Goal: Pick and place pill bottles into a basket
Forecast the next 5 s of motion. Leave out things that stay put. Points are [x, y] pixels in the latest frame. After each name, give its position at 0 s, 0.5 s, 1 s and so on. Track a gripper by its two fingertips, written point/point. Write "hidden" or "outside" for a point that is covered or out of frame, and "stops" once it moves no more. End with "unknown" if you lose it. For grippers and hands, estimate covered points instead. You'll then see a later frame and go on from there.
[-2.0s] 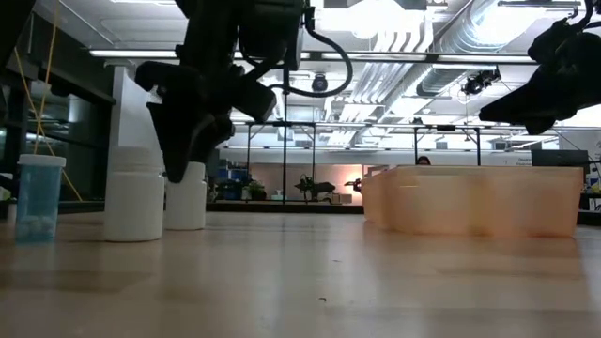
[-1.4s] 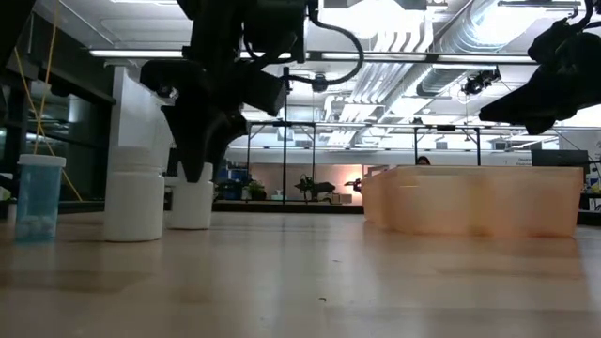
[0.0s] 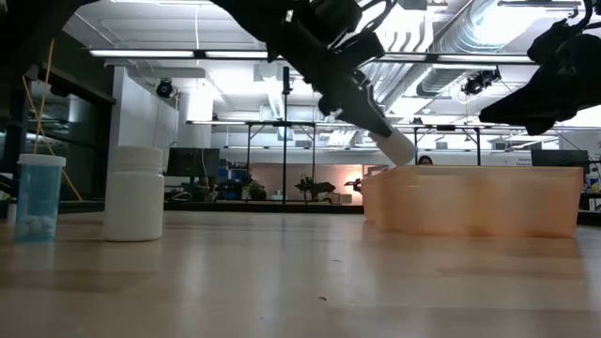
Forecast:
small white pill bottle: [392, 143] [395, 158] [387, 178] [382, 188] hidden hidden hidden hidden hidden hidden hidden
robot's left gripper: [391, 127]/[389, 132] [394, 141]/[392, 145] [386, 154]/[383, 159] [387, 172]/[383, 177] [390, 168]/[387, 175] [388, 164]/[386, 175] [329, 132]/[322, 134] [239, 113]/[220, 95] [197, 132]/[172, 133] [176, 120]/[157, 105] [161, 161]/[137, 148]

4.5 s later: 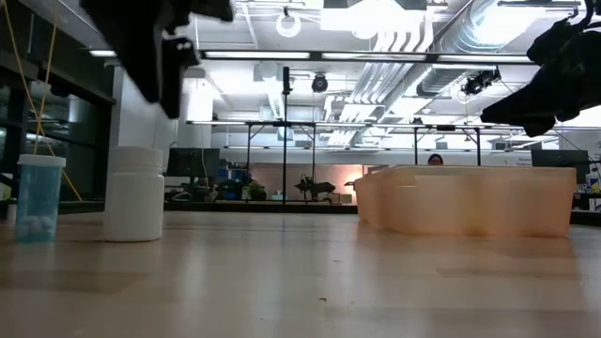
large white pill bottle: [134, 194] [138, 195] [141, 195] [141, 195] [140, 195] [137, 194] [217, 118] [310, 67] [361, 57] [384, 49] [388, 47]
robot's left gripper: [176, 120]/[157, 105] [161, 161]/[137, 148] [169, 153]/[147, 144] [175, 149]/[149, 129] [166, 175]/[140, 161] [168, 186]/[148, 180] [230, 107]/[211, 96] [334, 50]/[328, 39] [372, 39]/[368, 31] [391, 28]/[388, 23] [394, 23]/[391, 18]
robot's right gripper: [484, 114]/[482, 118] [483, 113]/[481, 117] [481, 113]/[479, 117] [480, 114]/[479, 117] [481, 115]/[479, 119] [481, 115]/[479, 118] [478, 106]/[476, 109] [477, 58]/[464, 70] [460, 27]/[439, 45] [414, 33]/[400, 47] [385, 35]/[374, 48]

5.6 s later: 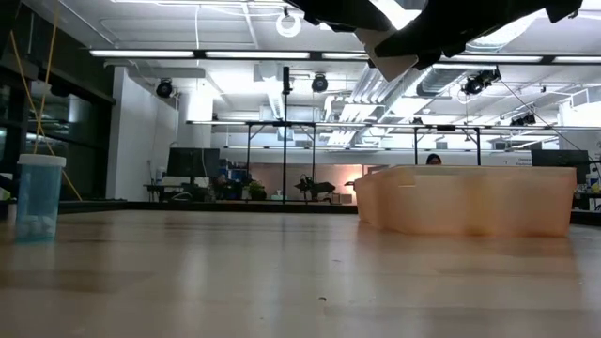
large white pill bottle: [386, 50] [386, 60] [413, 91] [440, 122] [424, 92] [414, 90] [414, 130] [413, 160] hidden hidden hidden
robot's left gripper: [391, 28]/[388, 23] [365, 40]/[364, 38] [307, 55]/[302, 45] [315, 48]/[312, 36] [318, 45]/[314, 35] [321, 43]/[317, 33] [317, 54]/[312, 46] [319, 54]/[314, 47] [319, 55]/[314, 47] [318, 55]/[313, 48] [246, 90]/[235, 66]
robot's right gripper: [376, 50]/[369, 61] [376, 62]/[373, 68] [412, 104]/[414, 106] [428, 123]/[428, 129] [410, 98]/[412, 106] [395, 83]/[396, 94] [396, 145]/[398, 154] [401, 157]/[402, 163] [403, 155]/[402, 164] [400, 148]/[399, 158] [393, 120]/[392, 131]

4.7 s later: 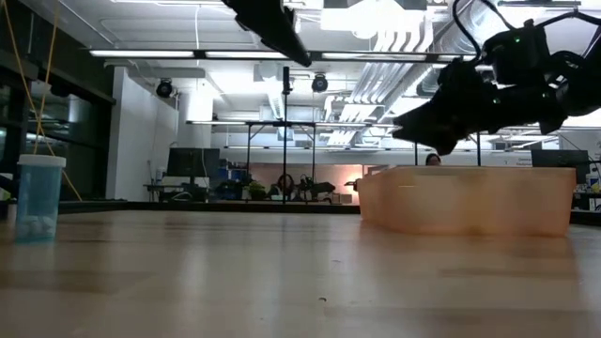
blue pill bottle with white cap: [39, 198] [39, 198] [39, 198] [61, 205] [98, 216] [101, 218] [97, 218] [94, 218] [124, 199] [220, 151] [315, 103]
robot's left gripper: [309, 64]/[303, 56] [199, 94]/[184, 63] [128, 104]/[95, 89] [72, 161]/[31, 161] [83, 165]/[42, 170] [118, 177]/[73, 186] [131, 201]/[75, 211] [117, 222]/[53, 234] [109, 226]/[61, 235] [132, 216]/[106, 223] [315, 127]/[306, 131]
robot's right gripper: [394, 123]/[393, 135] [394, 121]/[392, 131] [394, 122]/[393, 133] [394, 123]/[393, 134] [394, 123]/[393, 134] [395, 128]/[394, 139] [395, 129]/[394, 140] [395, 130]/[394, 141] [396, 132]/[395, 143] stops

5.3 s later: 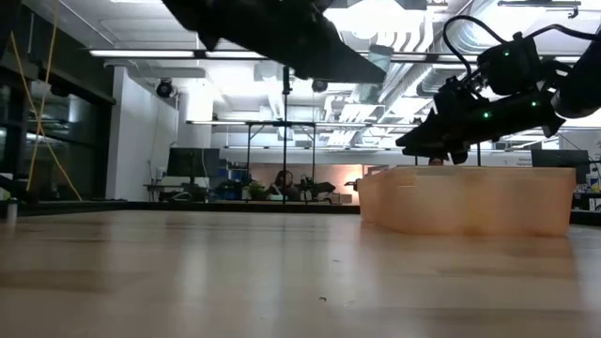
blue pill bottle with white cap: [373, 74] [403, 111] [421, 135] [421, 137] hidden hidden hidden hidden hidden hidden hidden
robot's left gripper: [382, 77]/[381, 74] [416, 109]/[418, 106] [428, 138]/[432, 132] [427, 138]/[432, 133] [423, 148]/[431, 138] [409, 108]/[418, 94] [321, 113]/[320, 107] [209, 70]/[208, 67] [165, 80]/[163, 77] [159, 101]/[158, 99] [160, 103]/[159, 102]
robot's right gripper: [396, 142]/[402, 150] [398, 147]/[404, 154] [398, 149]/[404, 157] [399, 152]/[405, 159] [400, 153]/[405, 160] [400, 154]/[406, 161] [402, 159]/[408, 166] [401, 155]/[406, 163] [415, 127]/[416, 138] [432, 93]/[428, 108] [461, 97]/[455, 110]

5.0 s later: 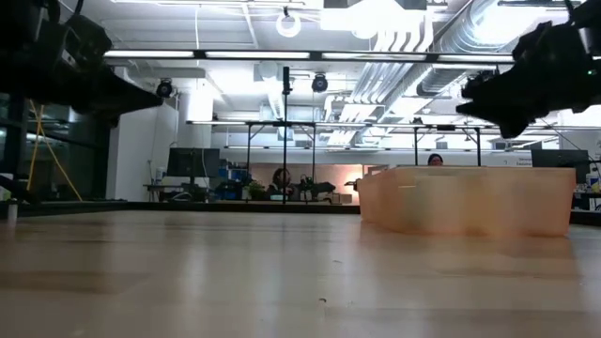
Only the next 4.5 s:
robot's left gripper: [160, 103]/[159, 102] [162, 78]/[162, 77] [166, 62]/[165, 60] [166, 70]/[164, 69] [161, 91]/[159, 89] [158, 97]/[153, 92] stops
robot's right gripper: [461, 97]/[455, 110] [474, 100]/[471, 105] [469, 83]/[469, 83] [471, 78]/[471, 78] [470, 94]/[470, 94] stops

